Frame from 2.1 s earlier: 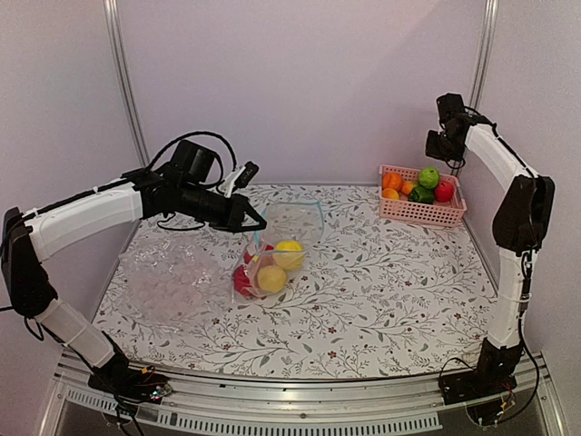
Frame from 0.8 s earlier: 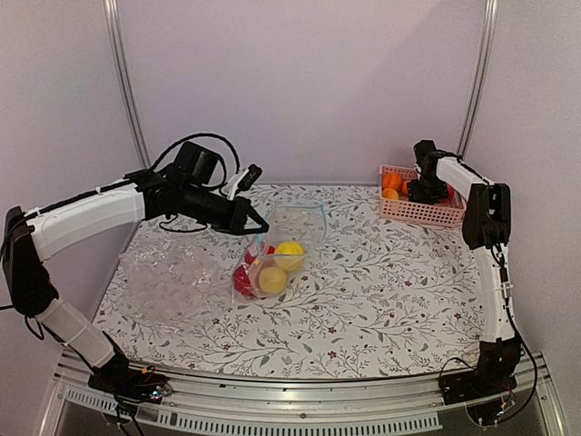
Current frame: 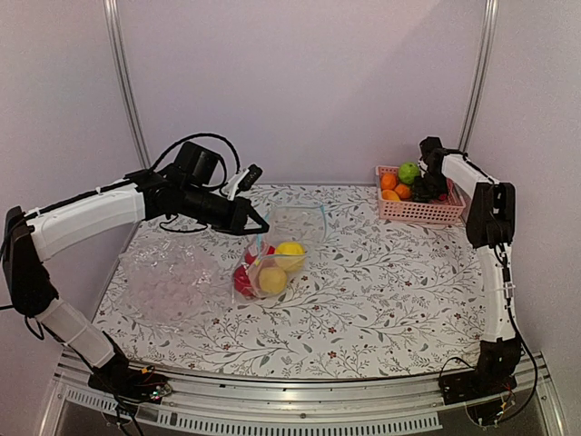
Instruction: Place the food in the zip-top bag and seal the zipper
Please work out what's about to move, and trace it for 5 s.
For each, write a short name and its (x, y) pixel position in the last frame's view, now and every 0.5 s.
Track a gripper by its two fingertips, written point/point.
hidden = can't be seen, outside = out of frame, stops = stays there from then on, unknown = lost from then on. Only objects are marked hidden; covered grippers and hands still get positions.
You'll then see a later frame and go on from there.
green bell pepper: (422, 195) (423, 196) (423, 196) (423, 196) (422, 195) (425, 188) (427, 180) (426, 166) (388, 174) (327, 216) (293, 235)
robot's right gripper: (428, 196)/(428, 195) (432, 165)/(435, 165) (420, 186)/(440, 187) (417, 195)/(442, 198) (415, 197)/(434, 199) (418, 198)/(430, 200) (425, 176)/(437, 179) (426, 178)/(438, 181) (387, 170)/(401, 170) (328, 229)/(341, 222) (293, 249)/(306, 242)

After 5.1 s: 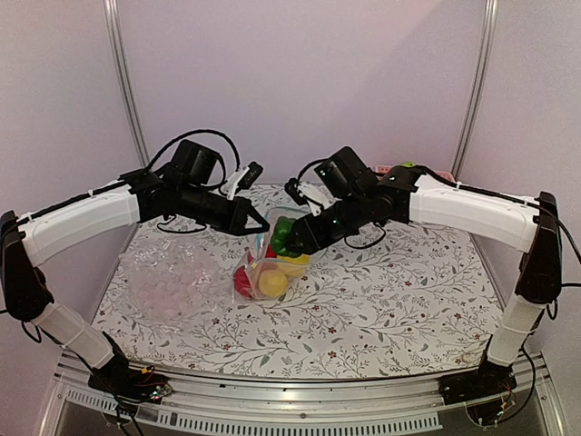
clear zip-top bag with blue zipper: (281, 253) (281, 255) (290, 256) (299, 255) stops
green bell pepper: (287, 237) (277, 260) (287, 263) (297, 264) stops
robot's right gripper: (287, 248)/(301, 242) (268, 259)/(292, 249) (276, 257)/(303, 245) (309, 220)/(340, 209) (340, 203)/(373, 194) (399, 178)/(427, 178) (395, 183)/(417, 184) (391, 190)/(412, 190) (386, 205)/(405, 204) (388, 206)/(401, 205) (387, 196)/(400, 196)

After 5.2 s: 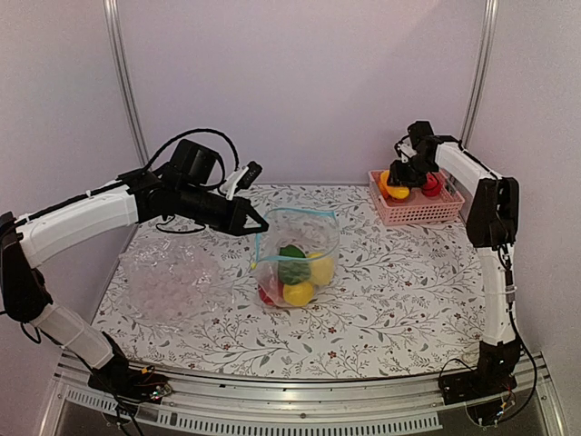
clear zip-top bag with blue zipper: (296, 256) (296, 256) (296, 256) (293, 257) (292, 258) (291, 258) (290, 258) (290, 258) (290, 258) (289, 256) (293, 243)
green bell pepper: (293, 264) (293, 264) (293, 264) (290, 265) (289, 265) (287, 265) (284, 264) (284, 264) (284, 264) (284, 264) (282, 259)
yellow-orange mango: (394, 185) (397, 173) (378, 147) (315, 200) (308, 221) (304, 239) (305, 248) (306, 249) (306, 249) (306, 249) (303, 245)
robot's left gripper: (267, 228)/(267, 228) (267, 228)/(267, 228) (268, 229)/(268, 229) (268, 229)/(268, 229) (268, 229)/(268, 229) (268, 229)/(268, 229) (268, 229)/(268, 229) (268, 229)/(268, 229) (269, 229)/(269, 229) (269, 230)/(269, 230) (252, 199)/(252, 199)
robot's right gripper: (389, 183)/(402, 184) (392, 170)/(405, 172) (371, 146)/(385, 148) (311, 205)/(324, 197) (299, 237)/(312, 226) (302, 241)/(317, 229) (299, 238)/(325, 220) (319, 217)/(347, 207) (327, 233)/(345, 229) (335, 237)/(335, 237) (334, 186)/(334, 186)

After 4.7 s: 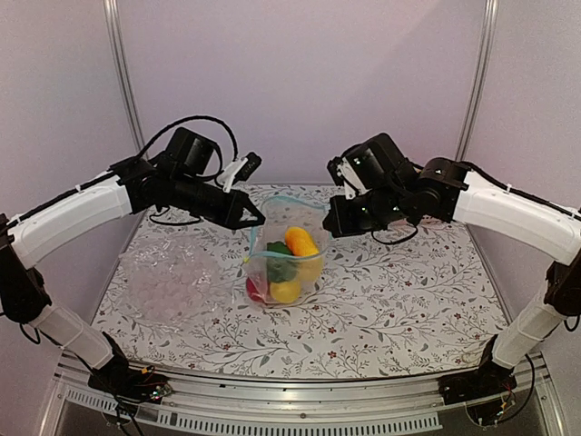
clear zip-top bag with blue zipper: (287, 251) (299, 236) (310, 247) (314, 244) (315, 243) (315, 242) (330, 232) (331, 275) (326, 279) (323, 280) (320, 280)
green bell pepper: (281, 263) (282, 255) (296, 271) (300, 267) (300, 266) (300, 264) (305, 257) (306, 291) (300, 294) (298, 295) (295, 294)
yellow-orange mango: (302, 246) (304, 243) (317, 257) (321, 253) (321, 253) (321, 251) (331, 245) (332, 278) (328, 283) (325, 283) (323, 285)
robot's left gripper: (263, 221)/(263, 221) (257, 213)/(262, 214) (230, 220)/(251, 230) (240, 265)/(258, 278) (257, 275)/(268, 281) (264, 272)/(264, 272) (284, 243)/(284, 243) (286, 275)/(286, 275) (281, 274)/(281, 274) stops
robot's right gripper: (326, 225)/(326, 225) (329, 197)/(329, 197) (334, 204)/(334, 204) (338, 200)/(338, 200) (338, 199)/(338, 199) (341, 197)/(341, 197) (370, 182)/(370, 182) (358, 206)/(386, 205) (320, 263)/(335, 246) (303, 269)/(311, 256) (304, 269)/(305, 266)

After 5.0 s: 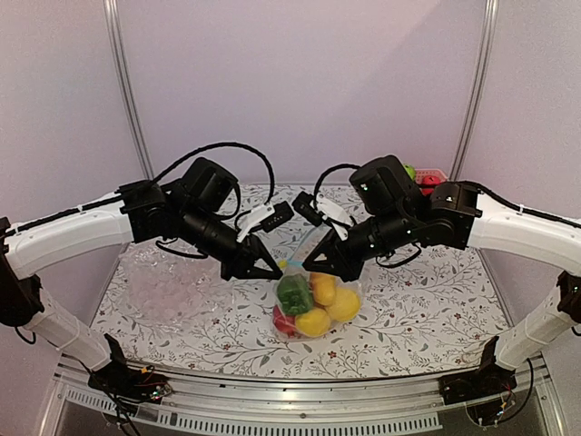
robot's left gripper: (280, 275)/(280, 275) (265, 245)/(272, 264) (276, 256)/(281, 266) (282, 256)/(286, 263) (284, 258)/(284, 258) (283, 261)/(283, 261) (282, 262)/(282, 262) (281, 262)/(281, 262) (280, 263)/(280, 263) (280, 259)/(280, 259) (278, 253)/(278, 253)
robot's right gripper: (304, 268)/(305, 266) (308, 260)/(308, 260) (305, 255)/(305, 255) (304, 257)/(304, 257) (304, 257)/(304, 257) (301, 256)/(312, 243) (292, 244)/(300, 230) (283, 251)/(287, 243) (282, 253)/(283, 251) (287, 250)/(288, 249) (294, 249)/(295, 248)

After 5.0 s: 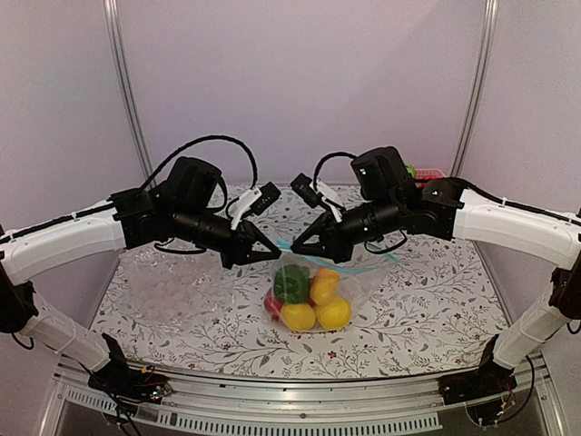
clear zip-top bag with blue zipper: (321, 283) (321, 283) (318, 283) (308, 277) (297, 267) (283, 257) (280, 254) (289, 259) (285, 269) (278, 276) (275, 280)
green bell pepper: (291, 284) (291, 280) (290, 276) (283, 270) (275, 261) (263, 252) (259, 249) (269, 254) (267, 262) (263, 267) (261, 269)
yellow-orange mango: (324, 285) (324, 287) (320, 289) (312, 282) (301, 273) (288, 263) (284, 259) (294, 264) (292, 272) (288, 277) (287, 279)
robot's left gripper: (278, 253)/(278, 253) (274, 246)/(274, 246) (266, 237)/(266, 237) (257, 229)/(257, 229) (245, 221)/(245, 221) (231, 212)/(231, 212) (225, 209)/(225, 209) (230, 214)/(230, 214) (217, 212)/(239, 213) (196, 196)/(225, 196) (148, 223)/(176, 213)
robot's right gripper: (295, 249)/(295, 247) (300, 247)/(301, 246) (309, 246)/(310, 244) (314, 246)/(315, 244) (320, 245)/(321, 244) (326, 244)/(327, 243) (330, 243)/(331, 242) (336, 237)/(338, 236) (326, 247)/(351, 230) (338, 228)/(370, 217) (405, 217)/(436, 223)

